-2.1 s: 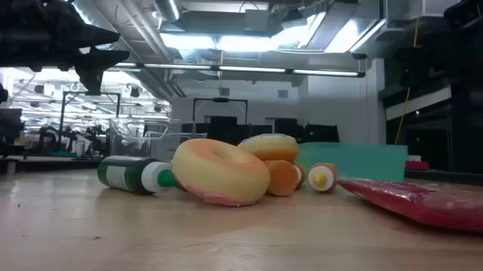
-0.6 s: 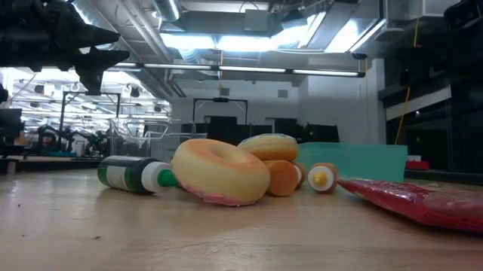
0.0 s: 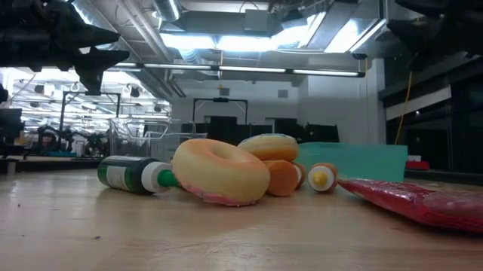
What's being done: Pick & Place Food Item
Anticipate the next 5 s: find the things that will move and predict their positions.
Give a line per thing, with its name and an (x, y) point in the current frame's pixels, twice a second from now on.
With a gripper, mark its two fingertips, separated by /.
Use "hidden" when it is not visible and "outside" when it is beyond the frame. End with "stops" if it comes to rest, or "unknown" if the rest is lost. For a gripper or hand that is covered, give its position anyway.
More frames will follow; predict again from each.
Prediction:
robot's left gripper: (130, 55)/(122, 40) (132, 56)/(125, 42) (129, 43)/(129, 27) (125, 29)/(121, 11) outside outside (164, 12)/(166, 3) (190, 26)/(195, 12) (196, 25)/(201, 10) stops
robot's right gripper: outside/(388, 17) (395, 9)/(388, 34) (385, 19)/(378, 44) (388, 9)/(379, 35) outside/(384, 25) outside outside/(358, 17) (420, 59)/(419, 86) (448, 121)/(452, 146) (430, 140)/(444, 164) (420, 174)/(436, 197)

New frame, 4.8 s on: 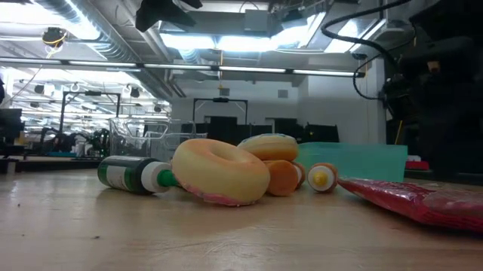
red snack bag: (426, 202) (423, 200) (420, 199) (408, 194) (313, 85) (264, 31) (307, 71) (322, 90) (323, 127) (320, 131) (317, 128)
robot's left gripper: (196, 25)/(201, 10) (196, 24)/(201, 9) (196, 24)/(201, 9) (197, 25)/(203, 10) (202, 19)/(207, 3) (204, 16)/(209, 0) (205, 15)/outside (205, 16)/(211, 0) (204, 16)/(211, 1) (205, 20)/(212, 5) (205, 22)/(211, 8)
robot's right gripper: (424, 155)/(438, 178) (405, 179)/(423, 206) (411, 198)/(413, 201) (360, 131)/(360, 131) outside outside (307, 32)/(307, 32) (320, 48)/(320, 48) (313, 91)/(313, 91) (304, 82)/(304, 82) (306, 84)/(306, 84)

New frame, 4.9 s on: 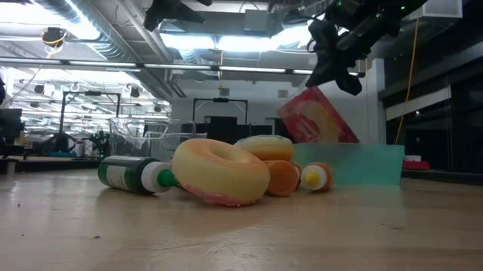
red snack bag: (318, 126) (313, 133) (308, 139) (310, 144) (313, 147) hidden hidden hidden hidden hidden hidden
robot's left gripper: (205, 22)/(212, 7) (205, 22)/(211, 8) (204, 23)/(211, 9) (204, 30)/(212, 17) (204, 33)/(211, 20) (204, 33)/(211, 20) (211, 15)/(216, 3) (228, 40)/(230, 29) (258, 97)/(259, 88) (258, 140)/(257, 133) (259, 153)/(260, 147)
robot's right gripper: (307, 84)/(307, 84) (305, 80)/(305, 80) (311, 106)/(311, 106) (319, 110)/(319, 110) (327, 118)/(327, 119) (322, 104)/(329, 123) (291, 26)/(287, 51) outside outside stops

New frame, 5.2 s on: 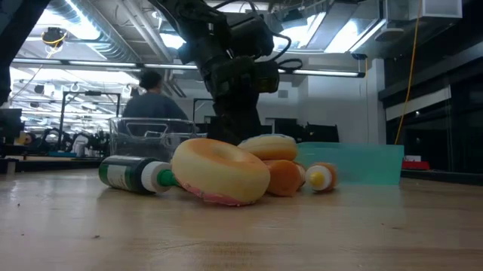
blue-frosted donut: (267, 148) (267, 146) (279, 94) (256, 119) (255, 148) (254, 155) hidden hidden hidden hidden hidden
robot's left gripper: (260, 153)/(262, 146) (261, 157)/(261, 156) (272, 96)/(272, 96) (241, 121)/(241, 121) (249, 149)/(250, 149) (243, 152)/(244, 152) (244, 150)/(250, 149) (267, 74)/(272, 64) (244, 42)/(248, 22) (239, 80)/(258, 56) (207, 134)/(228, 124)

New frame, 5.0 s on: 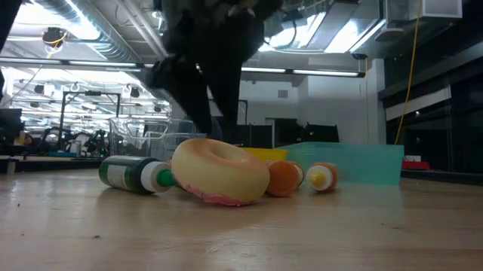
pink-frosted donut: (220, 172) (220, 171) (210, 181) (277, 93) (275, 108) (253, 122) (247, 135) (249, 140) (249, 141) hidden hidden
dark green bottle: (137, 175) (137, 175) (144, 173) (147, 175) stops
robot's left gripper: (207, 134)/(228, 124) (199, 154)/(218, 149) (187, 179)/(199, 177) (259, 101)/(262, 99) (264, 109)/(265, 109) (244, 122)/(245, 121) (239, 134)/(240, 134) (242, 140)/(244, 140) (240, 141)/(247, 138) (236, 142)/(246, 138) (221, 118)/(220, 112)

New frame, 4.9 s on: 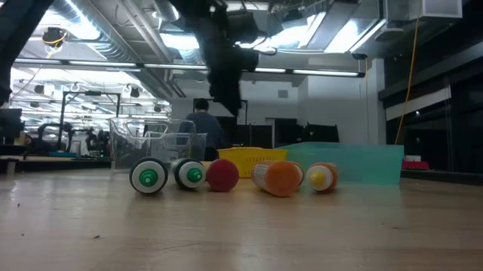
green-striped pastry: (201, 172) (201, 172) (201, 172) (201, 172) (201, 172) (202, 162) (222, 138) (241, 114) (244, 120) (246, 134) (246, 137)
robot's left gripper: (235, 115)/(237, 110) (204, 149)/(201, 144) (201, 159)/(199, 157) (201, 166)/(201, 165) (198, 166)/(198, 166) (198, 160)/(198, 160) (222, 127)/(222, 127) (240, 107)/(240, 107) (247, 117)/(247, 117) (247, 133)/(247, 133) (247, 126)/(247, 126)

